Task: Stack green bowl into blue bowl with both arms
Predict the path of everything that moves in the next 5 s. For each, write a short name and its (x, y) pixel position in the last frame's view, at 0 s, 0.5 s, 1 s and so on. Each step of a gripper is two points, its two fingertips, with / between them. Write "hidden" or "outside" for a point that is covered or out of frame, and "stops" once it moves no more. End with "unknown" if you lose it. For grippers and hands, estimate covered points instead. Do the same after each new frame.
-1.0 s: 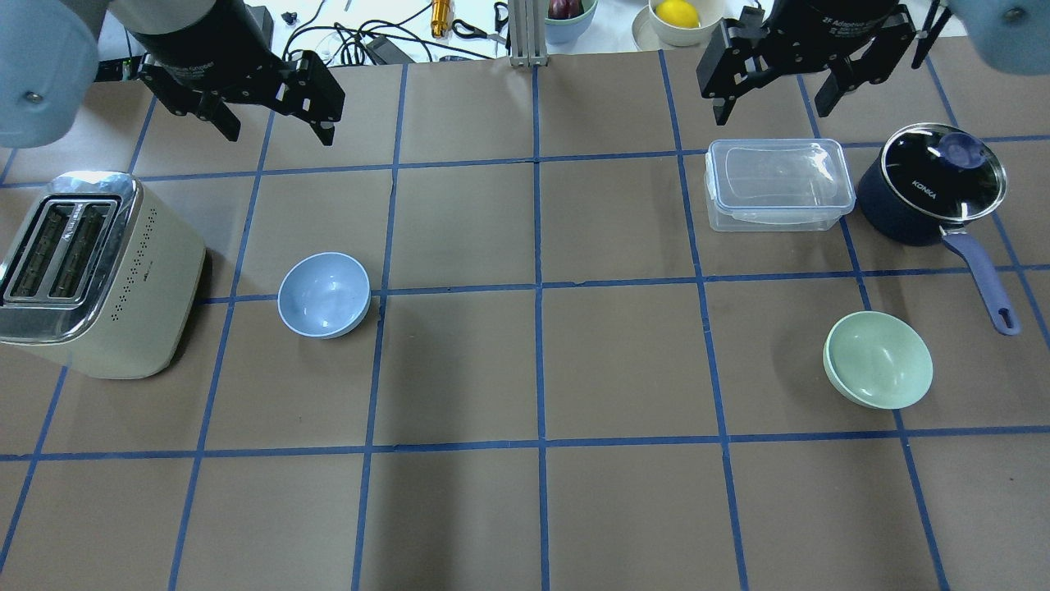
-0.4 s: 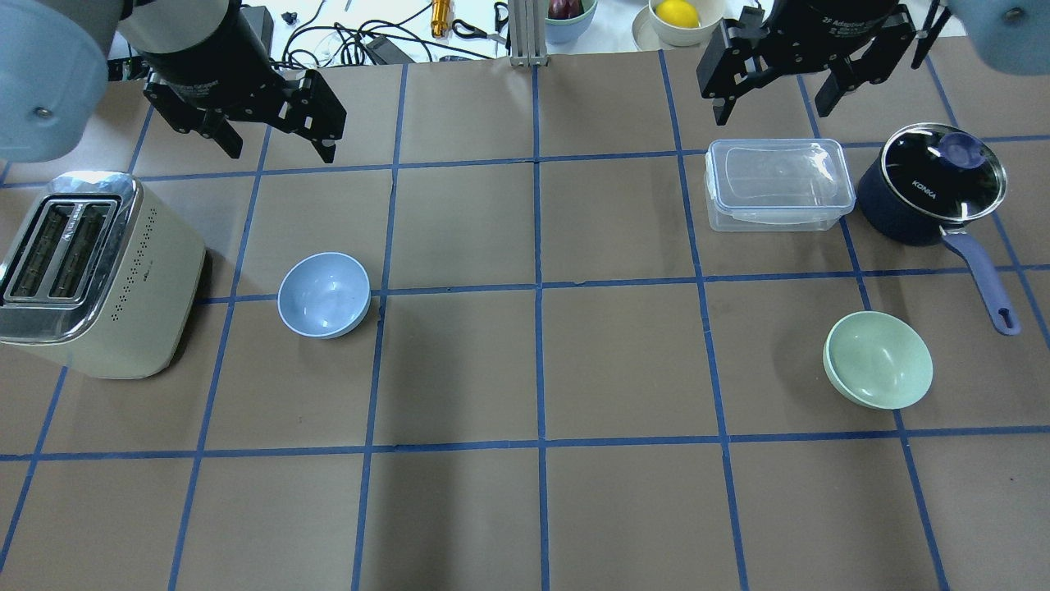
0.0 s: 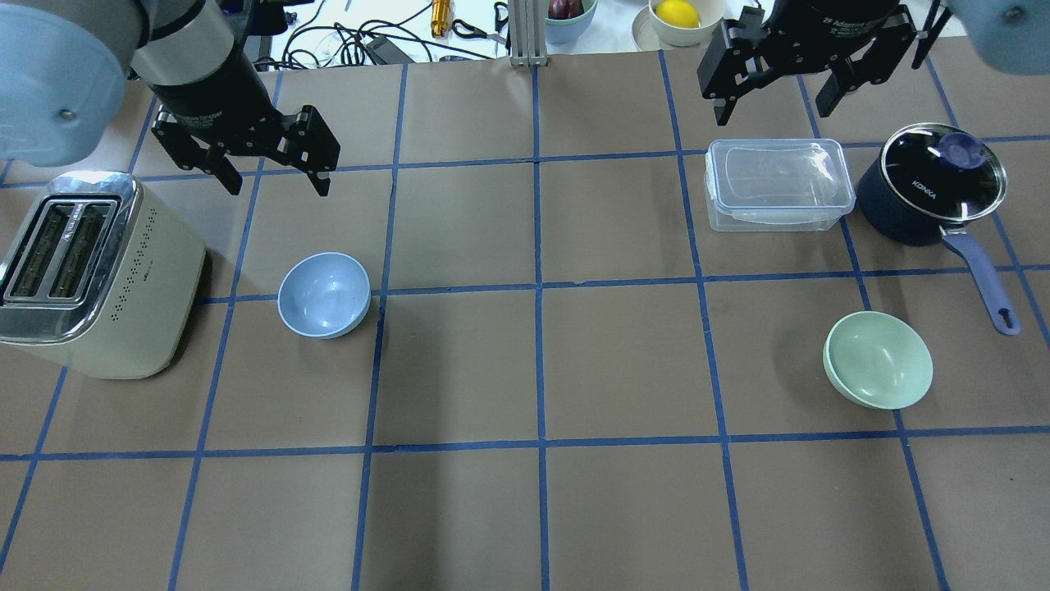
blue bowl: (323, 295) (323, 295) (325, 295) (349, 292) (386, 291) (511, 308) (531, 300) stops
green bowl: (878, 360) (878, 360) (878, 360) (878, 360) (878, 360) (878, 360) (878, 360) (878, 360) (878, 360) (876, 356) (858, 329)
robot's left gripper: (243, 189)/(324, 190) (299, 273)/(363, 272) (328, 313)/(384, 312) (360, 312)/(371, 312) (433, 289)/(437, 289) (554, 304)/(557, 304) (570, 292)/(592, 287) (486, 225)/(549, 211) (328, 173)/(405, 173) (248, 137)/(334, 141) (204, 113)/(289, 115)
robot's right gripper: (724, 118)/(817, 111) (723, 118)/(817, 111) (724, 119)/(817, 112) (725, 119)/(819, 112) (727, 120)/(820, 113) (781, 131)/(874, 124) (902, 227)/(985, 228) (908, 306)/(979, 306) (889, 358)/(947, 354) (908, 370)/(924, 369) (896, 339)/(901, 339)

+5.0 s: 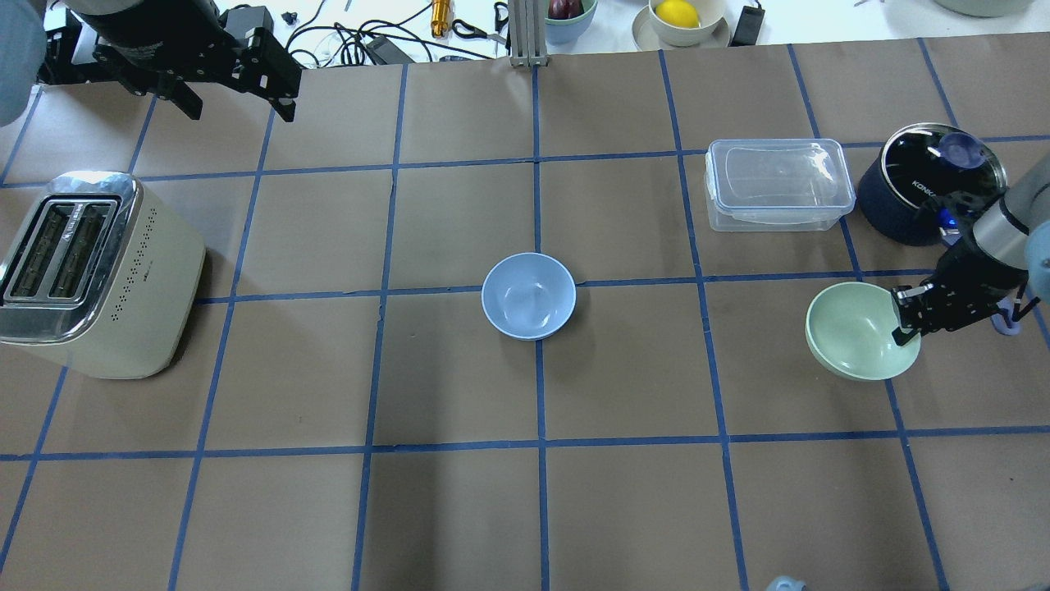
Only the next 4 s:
green bowl: (861, 330) (736, 292) (608, 271) (528, 271) (528, 291) stops
robot's left gripper: (204, 114)/(290, 115) (212, 125)/(297, 124) (214, 128)/(298, 127) (216, 129)/(300, 128) (218, 134)/(301, 133) stops
robot's right gripper: (899, 340)/(903, 340) (776, 308)/(779, 309) (641, 283)/(645, 284) (567, 288)/(571, 289) (563, 291)/(578, 294) (568, 227)/(628, 240) (638, 169)/(718, 172) (758, 159)/(848, 155) (775, 157)/(868, 154)

